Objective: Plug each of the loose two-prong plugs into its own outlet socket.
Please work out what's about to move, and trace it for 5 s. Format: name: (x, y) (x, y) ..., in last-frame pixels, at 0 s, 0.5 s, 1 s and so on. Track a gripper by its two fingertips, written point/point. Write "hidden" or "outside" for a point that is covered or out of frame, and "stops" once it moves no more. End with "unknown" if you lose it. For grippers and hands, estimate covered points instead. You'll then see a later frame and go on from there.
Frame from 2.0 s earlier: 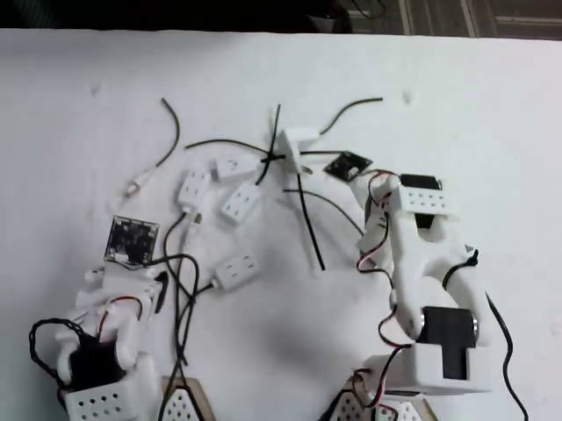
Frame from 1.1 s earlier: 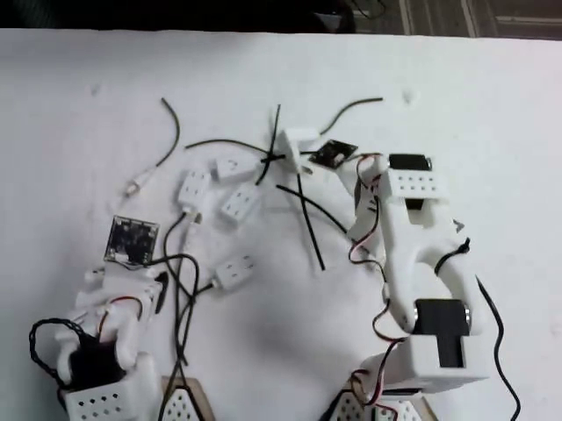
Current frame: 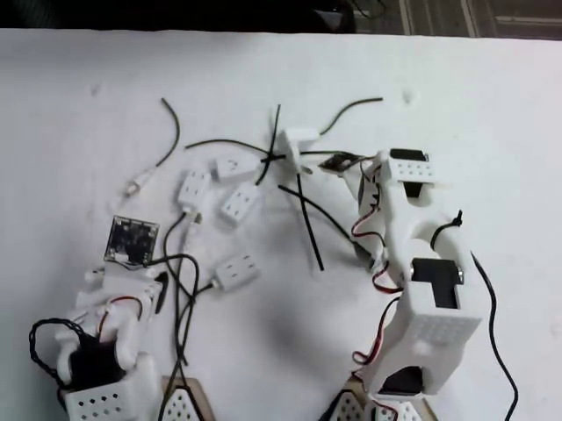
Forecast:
white two-prong plug with black cord: (367, 255) (371, 254) (374, 255) (368, 252) (360, 264) (339, 221) (292, 245) (298, 247) (295, 245) (283, 247) (281, 250)
right gripper: (364, 261)/(374, 252) (368, 260)/(378, 251) (370, 260)/(381, 252) (364, 257)/(374, 248) (356, 268)/(366, 260) (333, 225)/(345, 217) (287, 249)/(299, 240) (293, 251)/(304, 242) (290, 249)/(301, 240) (278, 253)/(290, 245) (278, 259)/(290, 250)

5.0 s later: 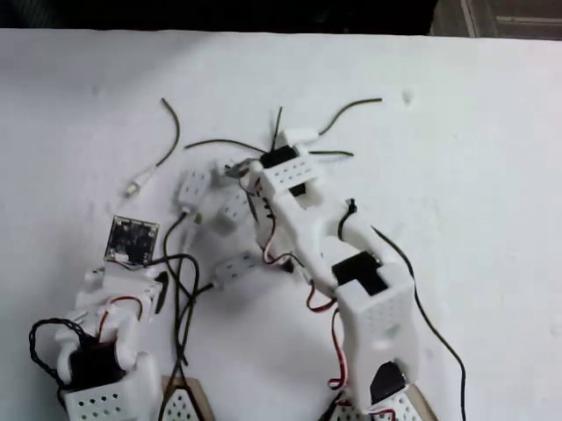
white two-prong plug with black cord: (281, 250) (279, 245) (282, 231) (290, 194) (275, 202) (252, 222) (239, 226) (235, 237) (232, 237) (231, 228) (296, 213)
right gripper: (278, 259)/(290, 250) (278, 259)/(289, 250) (278, 238)/(289, 229) (285, 198)/(297, 190) (269, 206)/(280, 197) (247, 227)/(258, 217) (234, 232)/(244, 221) (230, 242)/(240, 232) (227, 242)/(237, 232) (226, 232)/(236, 223) (290, 218)/(302, 209)

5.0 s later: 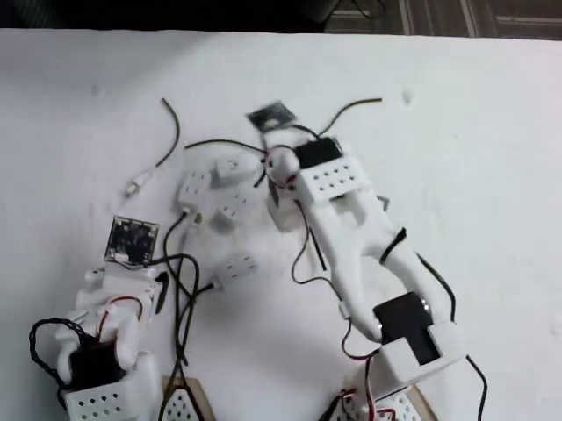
white two-prong plug with black cord: (296, 213) (295, 240) (292, 238) (270, 239) (271, 236) (278, 235) (292, 238) (296, 236) (293, 243) (275, 263) (261, 270)
left gripper: (139, 268)/(146, 270) (139, 268)/(146, 270) (139, 268)/(146, 270) (139, 268)/(146, 270) (139, 268)/(146, 270) (139, 268)/(146, 270) (139, 268)/(146, 270) (139, 268)/(146, 270) (139, 268)/(146, 270) (153, 244)/(159, 245) (150, 211)/(156, 212)
right gripper: (290, 218)/(302, 209) (289, 244)/(301, 236) (286, 241)/(299, 233) (264, 243)/(276, 234) (265, 241)/(277, 232) (272, 240)/(284, 231) (286, 242)/(298, 233) (291, 240)/(302, 232) (287, 246)/(299, 238) (269, 267)/(282, 257) (256, 273)/(269, 264)

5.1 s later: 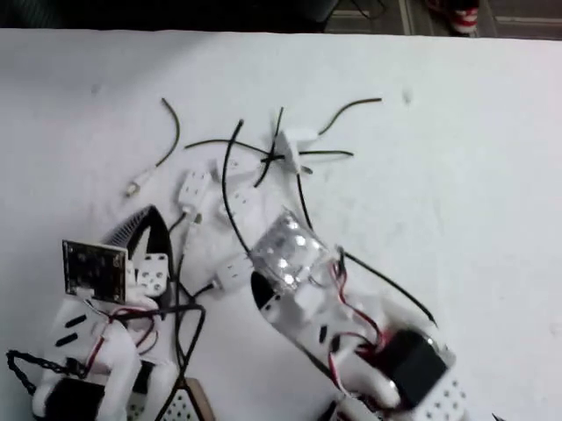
white two-prong plug with black cord: (259, 271) (248, 265) (246, 269) (244, 256) (246, 254) (248, 261) (249, 267) (260, 261) (277, 250) (324, 210) (382, 160)
white outlet socket with black cord: (235, 272) (235, 272) (235, 272) (235, 272) (235, 272) (236, 277) (239, 285) (248, 282) (264, 270) (308, 227) (364, 171)
left gripper: (149, 206)/(155, 208) (229, 245)/(234, 250) (227, 254)/(231, 258) (128, 218)/(134, 221) (119, 251)/(126, 252) stops
right gripper: (254, 274)/(267, 265) (237, 293)/(252, 281) (237, 284)/(252, 272) (235, 253)/(249, 244) (239, 258)/(252, 248) (240, 265)/(254, 256) (241, 272)/(254, 263) (252, 267)/(265, 258) (271, 255)/(283, 248) (318, 213)/(331, 209) (375, 161)/(389, 161)

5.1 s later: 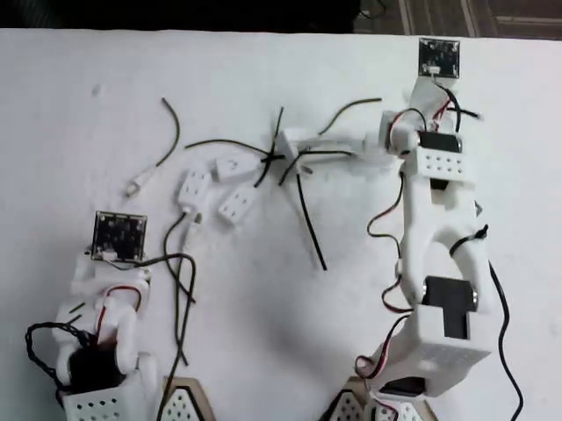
white two-prong plug with black cord: (398, 146) (392, 140) (392, 147) (394, 148) (394, 148) (392, 148) (392, 147) (395, 148) hidden (386, 151) (386, 151)
white two-prong plug with black cord: (292, 164) (292, 164) (292, 164) (296, 162) (298, 160) (292, 163) (286, 166) (286, 181) (305, 206) (331, 220) (333, 243)
white socket with inserted plug: (296, 146) (296, 146) (298, 145) (314, 145) (334, 146) stops
white outlet socket with black cord: (237, 168) (237, 168) (237, 168) (238, 167) (239, 166) (238, 166) (237, 166) (234, 171) (228, 181) stops
right gripper: (391, 147)/(404, 148) (339, 160)/(366, 148) (279, 181)/(306, 157) (283, 172)/(313, 150) (293, 165)/(320, 148) (287, 169)/(307, 154) (281, 171)/(294, 159) (280, 186)/(291, 176) (300, 211)/(310, 200) (326, 225)/(336, 214) (327, 248)/(338, 238)

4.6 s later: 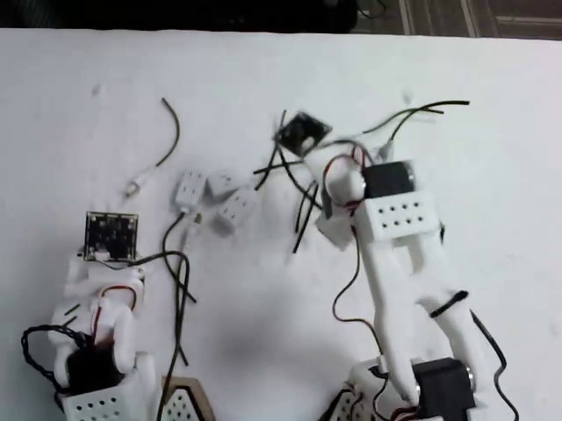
white two-prong plug with black cord: (335, 223) (332, 248) (332, 249) (333, 249) (333, 249) (338, 251) (331, 267) (325, 280) (323, 290) (329, 298) (331, 281)
right gripper: (330, 228)/(341, 218) (327, 253)/(337, 243) (327, 254)/(338, 244) (328, 255)/(338, 244) (328, 255)/(339, 245) (333, 257)/(344, 246) (325, 273)/(336, 262) (320, 285)/(331, 275) (318, 295)/(329, 284) (325, 303)/(335, 293) (326, 286)/(337, 276)

